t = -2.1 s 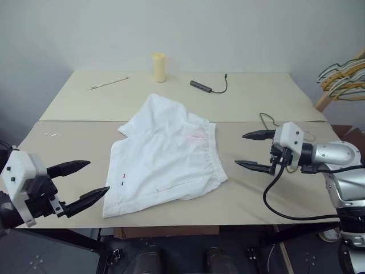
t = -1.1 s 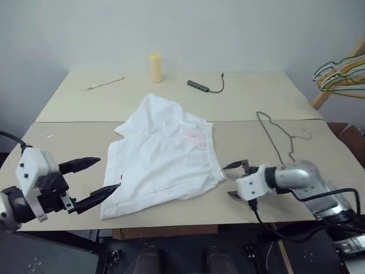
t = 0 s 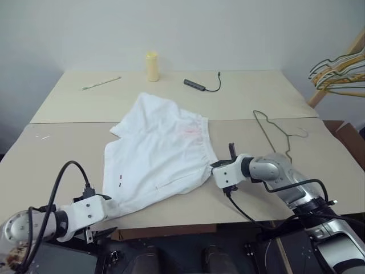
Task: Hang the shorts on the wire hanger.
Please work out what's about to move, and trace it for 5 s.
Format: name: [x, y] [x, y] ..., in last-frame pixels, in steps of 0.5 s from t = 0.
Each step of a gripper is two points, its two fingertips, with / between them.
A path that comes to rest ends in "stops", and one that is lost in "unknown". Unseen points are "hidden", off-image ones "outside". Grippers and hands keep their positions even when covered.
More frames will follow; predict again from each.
white shorts: [158, 155] [158, 152] [165, 170] [170, 184] [169, 184] [167, 184] [165, 185] [163, 186] stops
green wire hanger: [278, 137] [276, 136] [277, 137] [276, 137] [273, 136] [267, 135] [251, 131] [222, 120] [199, 116] [186, 119] [187, 123]
left gripper: [112, 198]/[117, 228] [112, 204]/[112, 207] [116, 236]/[116, 241] [122, 232]/[120, 245] [129, 163]/[133, 178] [134, 163]/[138, 177] [134, 154]/[139, 168] [134, 130]/[139, 140] [146, 135]/[150, 144] [159, 146]/[160, 153] [158, 148]/[158, 150]
right gripper: [210, 165]/[212, 167] [212, 166]/[213, 168] [227, 185]/[229, 190] [241, 185]/[245, 192] [268, 151]/[273, 149] [276, 153]/[278, 155] [271, 143]/[271, 145] [259, 122]/[258, 125] [245, 109]/[244, 111] [233, 108]/[231, 112] [233, 113]/[228, 128]

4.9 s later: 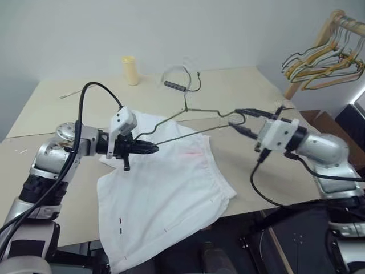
white shorts: [161, 187] [163, 188] [163, 188] [163, 188] [163, 188] [164, 188] [164, 188] [166, 187] stops
green wire hanger: [187, 121] [188, 132] [188, 139] [202, 142] [251, 155] [257, 164] [256, 163] [257, 161] stops
left gripper: [159, 148]/[159, 150] [155, 148]/[155, 151] [156, 152]/[157, 155] [151, 134]/[154, 154] [134, 140]/[139, 166] [138, 148]/[142, 175] [137, 148]/[141, 175] stops
right gripper: [234, 111]/[229, 123] [226, 124]/[224, 148] [217, 142]/[216, 148] [231, 158]/[230, 162] [262, 182]/[261, 184] [264, 192]/[263, 194] [264, 190]/[262, 193] [264, 188]/[262, 190] [264, 185]/[262, 188] stops

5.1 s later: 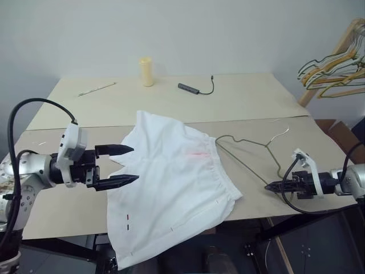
white shorts: [168, 186] [168, 186] [168, 186] [168, 185] [168, 184] [169, 184] [170, 183] [170, 180] [166, 176] [159, 177] [153, 184]
green wire hanger: [258, 159] [259, 161] [257, 162] [251, 164] [242, 158] [238, 155] [235, 152] [232, 141] [221, 119] [198, 116] [182, 125]
left gripper: [134, 150]/[139, 176] [135, 149]/[140, 176] [136, 146]/[141, 174] [137, 147]/[141, 175] [136, 147]/[141, 176] [135, 149]/[140, 178] [134, 150]/[140, 179] [134, 146]/[140, 175] [129, 124]/[136, 153] [133, 104]/[137, 134] [151, 121]/[151, 140]
right gripper: [266, 186]/[264, 188] [266, 187]/[265, 189] [266, 189]/[265, 192] [264, 192]/[262, 194] [254, 183]/[253, 185] [251, 179]/[249, 182] [247, 176]/[245, 178] [244, 166]/[242, 168] [238, 144]/[236, 146] [227, 135]/[225, 137] [216, 141]/[215, 144]

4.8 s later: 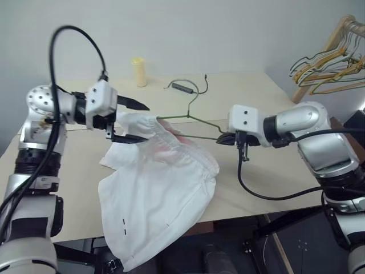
white shorts: [155, 183] [151, 186] [150, 186] [148, 187] [146, 187] [145, 187] [162, 183] [160, 184] [158, 183] [162, 183] [167, 182]
green wire hanger: [184, 123] [180, 128] [179, 127] [173, 121] [169, 117] [168, 117] [162, 121] [161, 120] [161, 118] [156, 127] [154, 134]
left gripper: [150, 110]/[148, 139] [153, 138]/[155, 142] [151, 136]/[153, 138] [146, 137]/[148, 140] [142, 137]/[144, 140] [140, 137]/[142, 139] [136, 140]/[138, 142] [135, 139]/[136, 141] [135, 138]/[137, 141] [132, 145]/[133, 147] [130, 150]/[131, 152]
right gripper: [217, 140]/[216, 142] [215, 143]/[213, 146] [214, 141]/[212, 147] [244, 137]/[233, 151] [227, 153]/[212, 168] [196, 175]/[191, 180] [215, 158]/[213, 160] [216, 160]/[209, 165] [210, 158]/[197, 168] [209, 152]/[205, 156] [213, 147]/[212, 150]

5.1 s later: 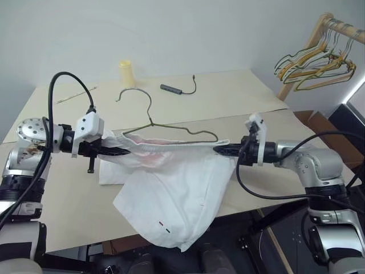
green wire hanger: [153, 135] [155, 140] [156, 145] [158, 145] [159, 144] [164, 143] [165, 140] [163, 142] [163, 145] [163, 147] [164, 150]
left gripper: [129, 151]/[131, 152] [128, 154]/[130, 155] [127, 156]/[129, 159] [129, 156]/[131, 158] [131, 155]/[133, 157] [136, 154]/[137, 156] [138, 150]/[140, 152] [135, 152]/[137, 154] [134, 154]/[136, 155] [134, 154]/[136, 156] [121, 131]/[125, 156]
right gripper: [214, 147]/[213, 149] [215, 148]/[213, 150] [216, 148]/[214, 151] [212, 150]/[210, 153] [208, 149]/[206, 151] [207, 143]/[195, 160] [216, 144]/[204, 164] [215, 119]/[206, 139] [159, 126]/[152, 144] [156, 132]/[154, 134] [157, 135]/[155, 138]

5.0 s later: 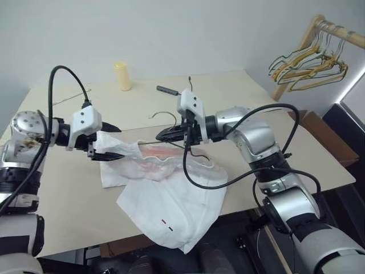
white shorts: [167, 185] [169, 185] [169, 185] [169, 185] [169, 185] [171, 180] [173, 173] [179, 171] [180, 165] [177, 162] [179, 161]
green wire hanger: [164, 150] [165, 151] [168, 152] [174, 157] [173, 153] [173, 144] [173, 130] [176, 127] [175, 120] stops
left gripper: [121, 131]/[125, 156] [115, 146]/[121, 163] [113, 154]/[115, 158] [106, 147]/[108, 151] [108, 151]/[109, 156] [112, 146]/[116, 163] [133, 104]/[137, 134] [146, 131]/[148, 138] [147, 135]/[148, 137] stops
right gripper: [157, 135]/[155, 138] [159, 137]/[157, 139] [162, 138]/[160, 141] [167, 146]/[165, 148] [167, 140]/[165, 143] [165, 128]/[164, 130] [164, 110]/[163, 112] [164, 110]/[163, 112] [168, 104]/[163, 115] [208, 111]/[204, 136] [208, 126]/[206, 134]

